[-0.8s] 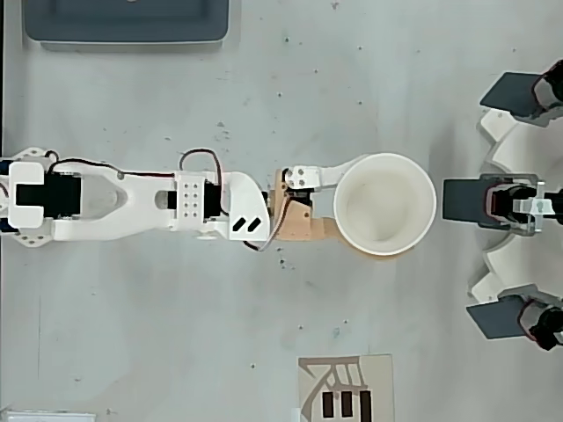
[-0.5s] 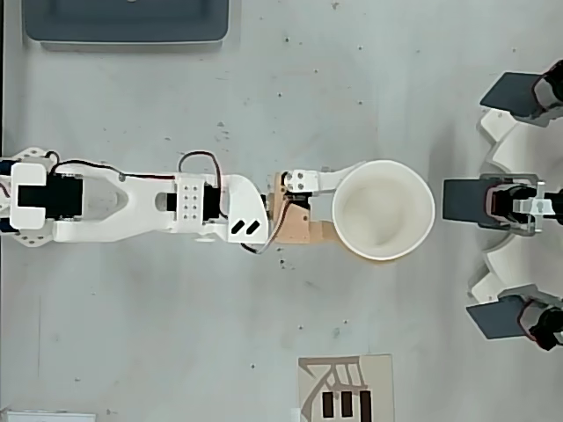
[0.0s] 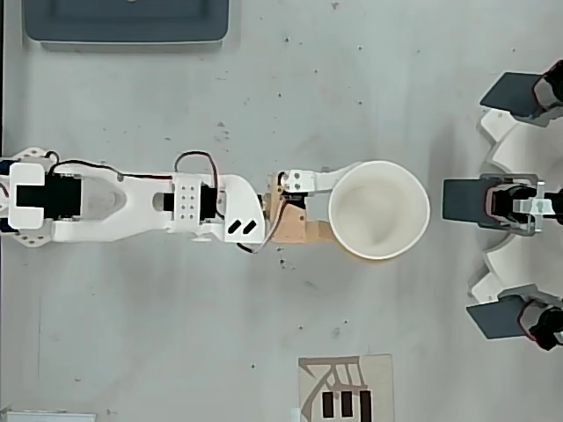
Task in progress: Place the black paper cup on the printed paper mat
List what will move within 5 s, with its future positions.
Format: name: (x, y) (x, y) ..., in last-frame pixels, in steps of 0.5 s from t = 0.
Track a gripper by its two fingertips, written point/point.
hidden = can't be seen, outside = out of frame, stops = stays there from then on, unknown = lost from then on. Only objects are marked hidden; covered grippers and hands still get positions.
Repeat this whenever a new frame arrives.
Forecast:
black paper cup with white interior: (375, 210) (347, 212) (311, 210) (281, 230) (259, 260) (257, 320) (287, 356) (318, 392) (345, 420) (351, 419) (353, 418)
gripper: (378, 217)/(378, 208) (352, 218)/(352, 209) (315, 217)/(315, 208) (284, 219)/(285, 211) (261, 265)/(263, 257) (260, 327)/(263, 320) (287, 386)/(291, 380) outside outside outside outside

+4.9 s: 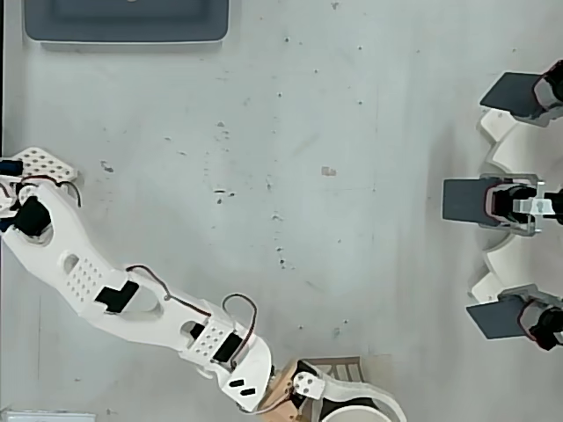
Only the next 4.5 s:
gripper: outside outside/(356, 412) outside/(323, 381) (259, 383)/(292, 334) (272, 291)/(283, 247) (285, 227)/(287, 197) (329, 212)/(329, 180) (366, 211)/(366, 189) (386, 212)/(386, 200) (389, 212)/(389, 207)

